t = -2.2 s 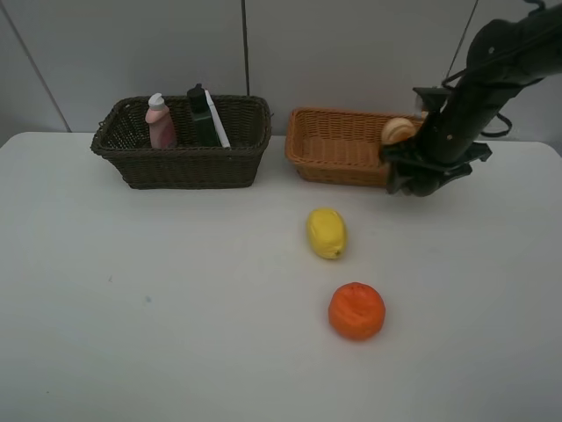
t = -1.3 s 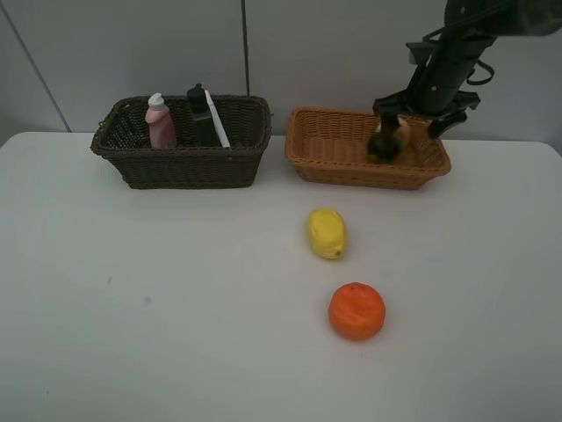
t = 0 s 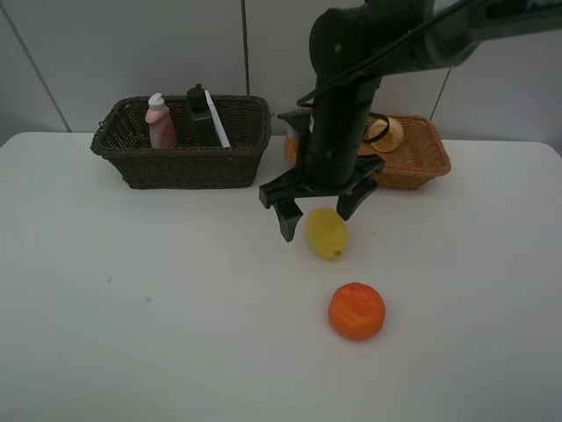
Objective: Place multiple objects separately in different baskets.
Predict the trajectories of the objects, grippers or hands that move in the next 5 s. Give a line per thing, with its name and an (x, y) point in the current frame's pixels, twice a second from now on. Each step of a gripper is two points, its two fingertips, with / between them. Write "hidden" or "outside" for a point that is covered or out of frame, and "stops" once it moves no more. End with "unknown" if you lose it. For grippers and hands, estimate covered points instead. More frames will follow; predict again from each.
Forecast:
yellow lemon: (327, 233) (327, 233) (327, 234) (327, 235) (367, 140) (393, 134) (397, 152) (400, 153) (400, 153) (400, 153) hidden
tan round bun: (386, 134) (386, 134) (386, 134) (386, 134) (386, 134) (380, 134) (373, 133) (378, 134) stops
black robot gripper: (289, 241)/(344, 220) (298, 246)/(349, 221) (303, 261)/(349, 233) (309, 256)/(343, 233) (344, 153)/(383, 139) (384, 133)/(429, 129) (405, 141)/(456, 143) (396, 174)/(453, 174) (369, 272)/(434, 252) (337, 307)/(399, 283) (325, 310)/(387, 289)

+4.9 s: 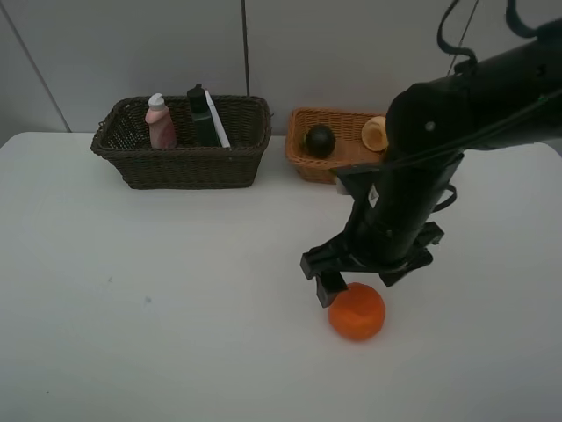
orange tangerine: (357, 310) (357, 310) (357, 312) (364, 320) (368, 179) (363, 167) (358, 155) (352, 143) stops
black robot gripper: (326, 307)/(388, 287) (323, 325)/(383, 304) (330, 344)/(385, 321) (339, 351)/(391, 328) (342, 209)/(395, 187) (382, 176)/(437, 164) (423, 143)/(480, 142) (464, 109)/(522, 119) (526, 162)/(551, 171) outside outside

